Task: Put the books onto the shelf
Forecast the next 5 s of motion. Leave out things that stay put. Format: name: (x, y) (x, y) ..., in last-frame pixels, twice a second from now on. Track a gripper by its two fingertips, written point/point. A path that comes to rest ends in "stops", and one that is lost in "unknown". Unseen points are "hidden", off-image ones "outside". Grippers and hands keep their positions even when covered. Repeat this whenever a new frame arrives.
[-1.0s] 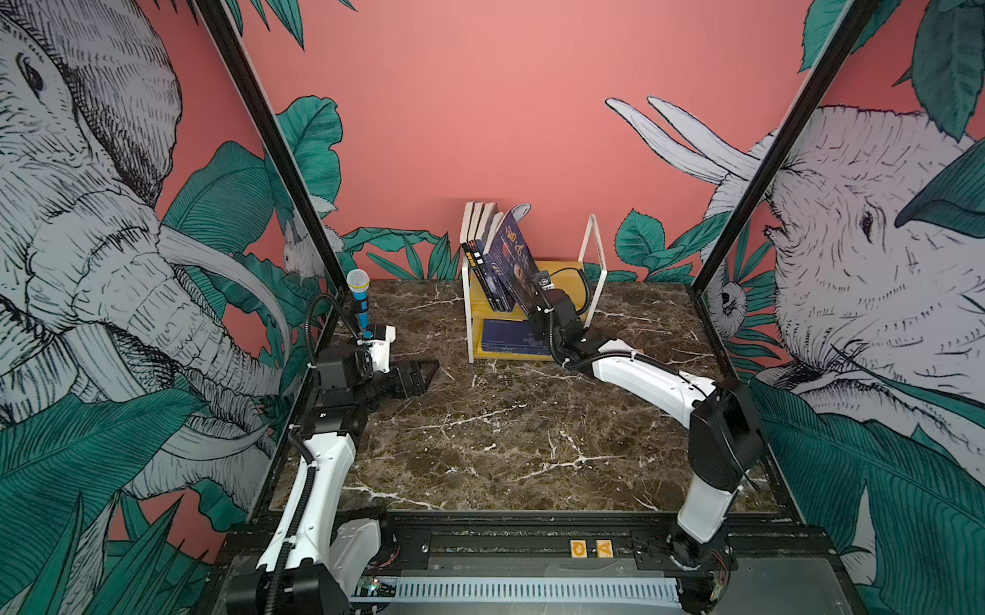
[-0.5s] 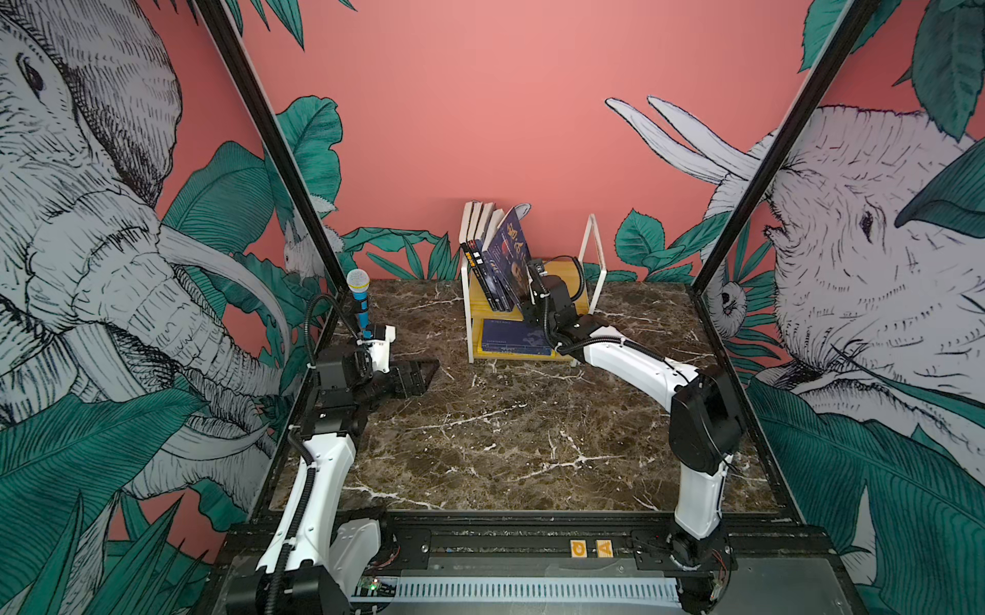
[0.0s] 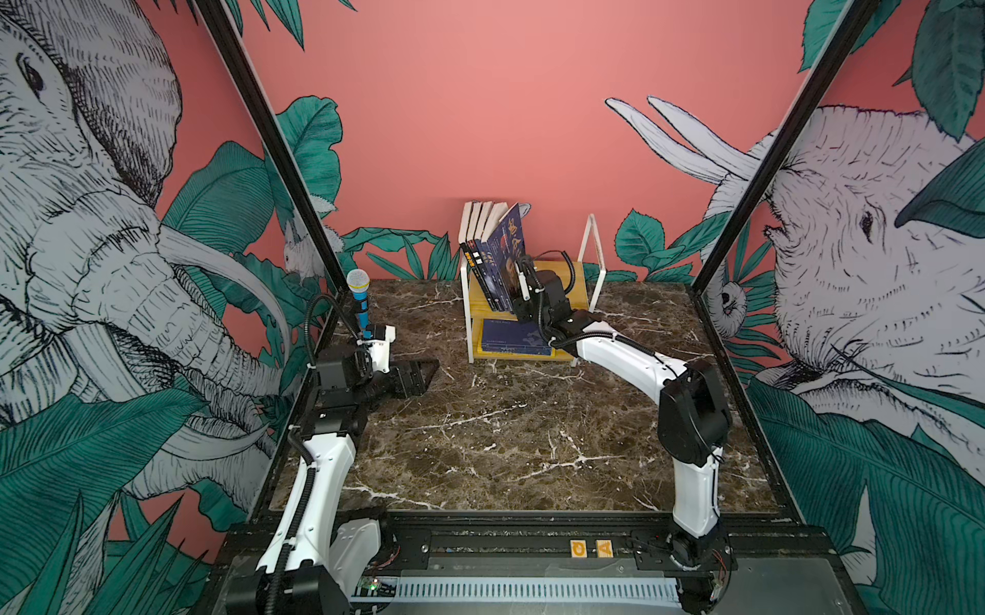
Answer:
left gripper: (439, 363)/(429, 374) (439, 363)/(429, 374) (439, 363)/(429, 374) (439, 363)/(429, 374) (439, 363)/(429, 374) (439, 363)/(429, 374) (438, 363)/(429, 374) (435, 364)/(428, 374) (429, 367)/(423, 377) (422, 380)/(417, 388) (426, 382)/(422, 392)
right gripper: (512, 294)/(522, 289) (527, 290)/(534, 286) (529, 282)/(535, 278) (521, 276)/(527, 272) (515, 275)/(521, 272) (512, 275)/(518, 271) (512, 276)/(518, 271) (528, 278)/(535, 273) (576, 287)/(583, 281) (619, 350)/(629, 347) (628, 388)/(637, 385)

